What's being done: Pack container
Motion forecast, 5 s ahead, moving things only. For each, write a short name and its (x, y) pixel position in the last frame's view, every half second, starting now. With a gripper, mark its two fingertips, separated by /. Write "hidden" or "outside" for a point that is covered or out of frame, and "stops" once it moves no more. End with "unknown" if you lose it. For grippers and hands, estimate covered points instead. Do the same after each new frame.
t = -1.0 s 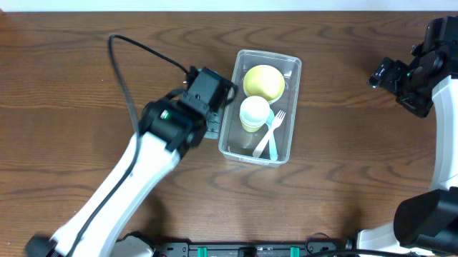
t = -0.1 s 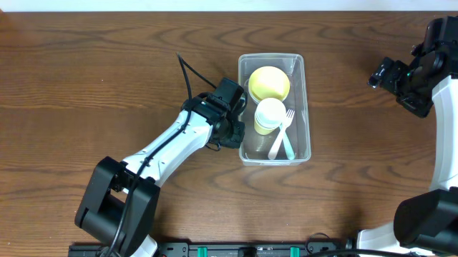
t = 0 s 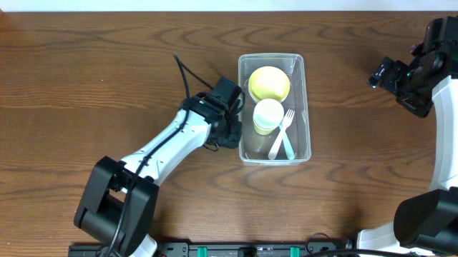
robot's left gripper: (222, 138)/(232, 140) (149, 103)/(191, 106) (79, 178)/(131, 177) (93, 163)/(142, 164) (99, 165)/(143, 160) (117, 165)/(156, 162) (124, 171)/(161, 168) (127, 174)/(163, 171) stops

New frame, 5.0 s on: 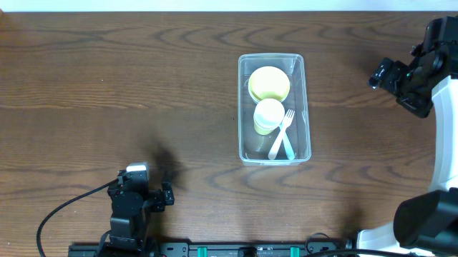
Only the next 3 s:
robot's right gripper: (371, 83)/(406, 104) (347, 86)/(396, 81) (338, 150)/(380, 147) (328, 164)/(366, 160) stops

